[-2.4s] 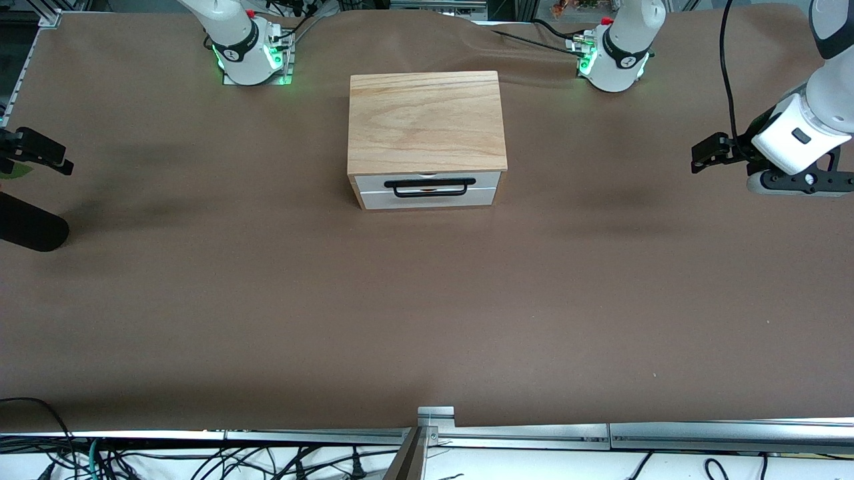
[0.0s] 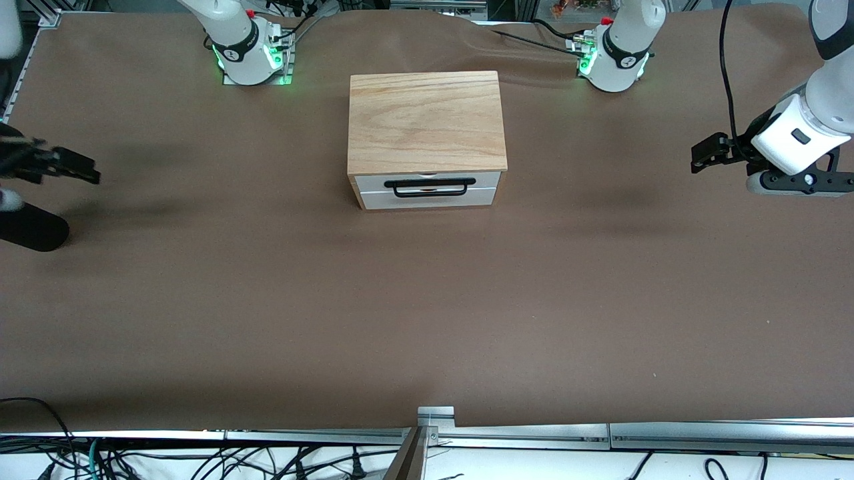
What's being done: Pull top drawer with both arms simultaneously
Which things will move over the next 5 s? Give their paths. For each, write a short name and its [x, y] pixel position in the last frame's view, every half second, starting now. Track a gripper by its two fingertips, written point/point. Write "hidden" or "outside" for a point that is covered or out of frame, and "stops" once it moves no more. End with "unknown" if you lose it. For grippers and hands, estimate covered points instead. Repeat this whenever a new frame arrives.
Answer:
robot's left gripper: [694, 168]/[745, 170] [682, 175]/[730, 178] [653, 209]/[695, 210] [618, 209]/[656, 210] [572, 200]/[605, 201] [517, 191]/[538, 200] [496, 186]/[503, 202] [479, 181]/[480, 197] [465, 180]/[465, 193] [455, 181]/[455, 192] [454, 184]/[454, 190]
robot's right gripper: [46, 180]/[98, 180] [151, 208]/[183, 204] [222, 225]/[235, 223] [281, 224]/[280, 217] [322, 214]/[318, 202] [352, 215]/[347, 200] [383, 209]/[378, 191] [396, 200]/[392, 182] [403, 198]/[399, 180] [407, 196]/[404, 182] [409, 194]/[408, 185]

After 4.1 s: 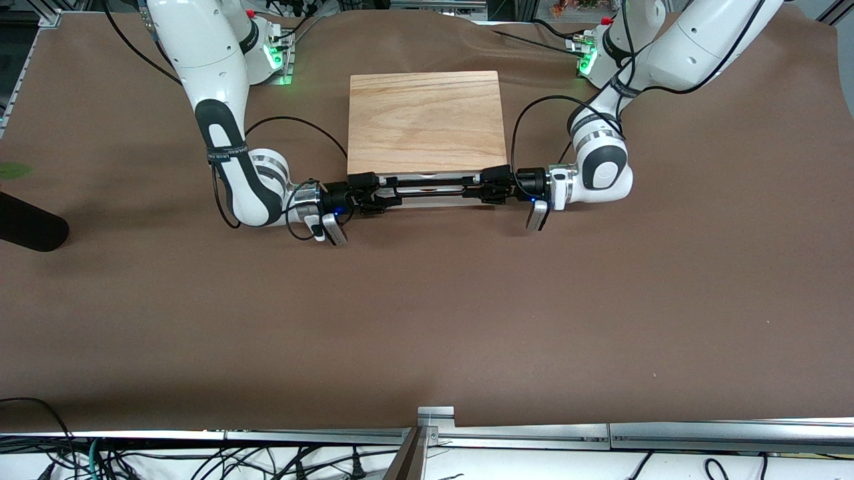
wooden drawer with white front and black handle: [427, 137] [427, 137] [427, 137] [427, 137] [427, 138] [427, 142] [427, 150] [428, 160] [428, 169] [429, 180] [430, 184]
robot's left gripper: [462, 182]/[462, 193] [455, 182]/[455, 191] [454, 185]/[454, 190] [453, 186]/[453, 189] [453, 187]/[453, 190] [454, 192]/[455, 195] [455, 199]/[455, 202] [456, 211]/[456, 213] [456, 221]/[457, 223] [458, 231]/[458, 232] [458, 233]/[459, 235]
robot's right gripper: [403, 198]/[399, 180] [408, 196]/[406, 183] [409, 194]/[408, 185] [410, 192]/[409, 187] [410, 193]/[409, 189] [411, 197]/[410, 194] [411, 205]/[411, 202] [411, 217]/[411, 213] [412, 228]/[412, 224] [413, 238]/[413, 235] [414, 242]/[414, 239]

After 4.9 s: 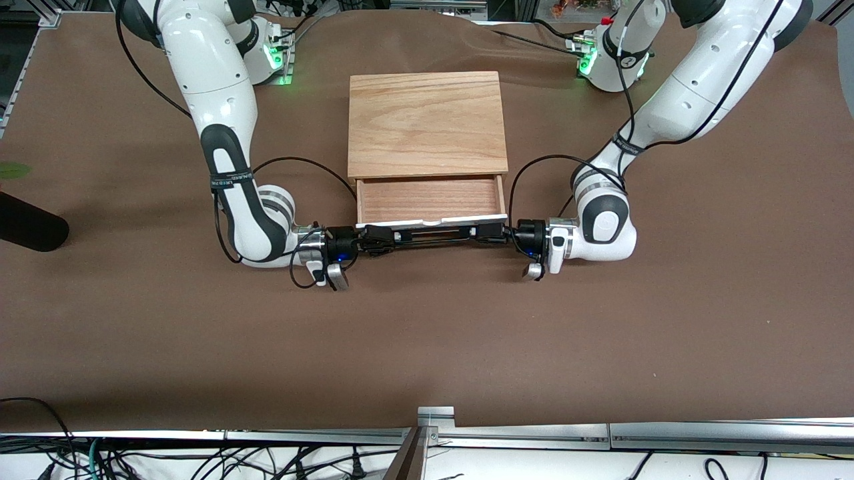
robot's left gripper: [458, 232]/[459, 234] [459, 238]/[459, 239] [458, 250]/[459, 251] [470, 256]/[470, 257] [508, 277]/[508, 275] [542, 274]/[551, 274] [562, 261]/[574, 263] [568, 255]/[583, 257] [582, 250]/[601, 256] [595, 252]/[615, 258] [599, 242]/[621, 246]
robot's right gripper: [413, 240]/[413, 237] [414, 246]/[414, 243] [412, 257]/[412, 254] [412, 257]/[412, 254] [410, 260]/[411, 251] [406, 263]/[407, 249] [406, 263]/[407, 249] [402, 263]/[405, 249] [402, 263]/[405, 249] [393, 264]/[399, 250] [320, 282]/[328, 271]

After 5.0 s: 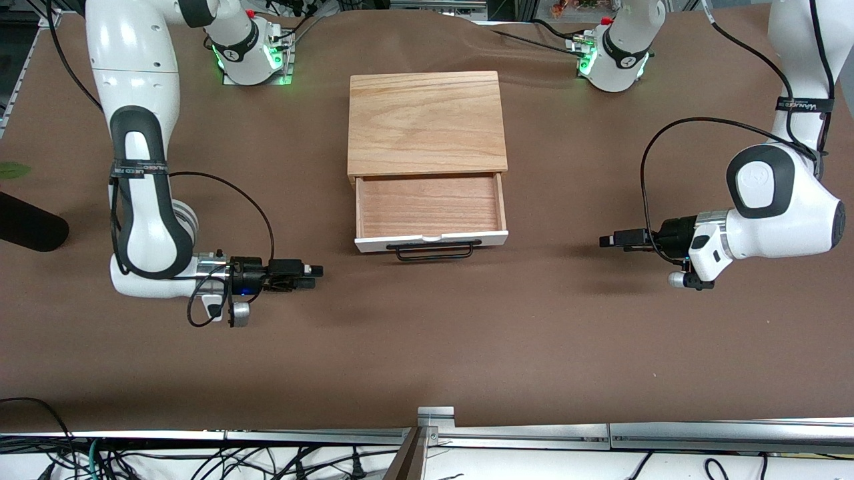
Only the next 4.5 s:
robot's left gripper: [600, 242]/[622, 246] [609, 237]/[635, 239] [650, 203]/[688, 204] [675, 187]/[720, 187] [695, 168]/[746, 168] [704, 168]/[756, 167] stops
robot's right gripper: [317, 282]/[325, 271] [316, 278]/[327, 266] [296, 277]/[310, 264] [261, 279]/[281, 264] [229, 276]/[255, 261] [199, 268]/[233, 259] [182, 258]/[223, 257] [80, 244]/[130, 245] [18, 196]/[71, 200] [39, 171]/[90, 174]

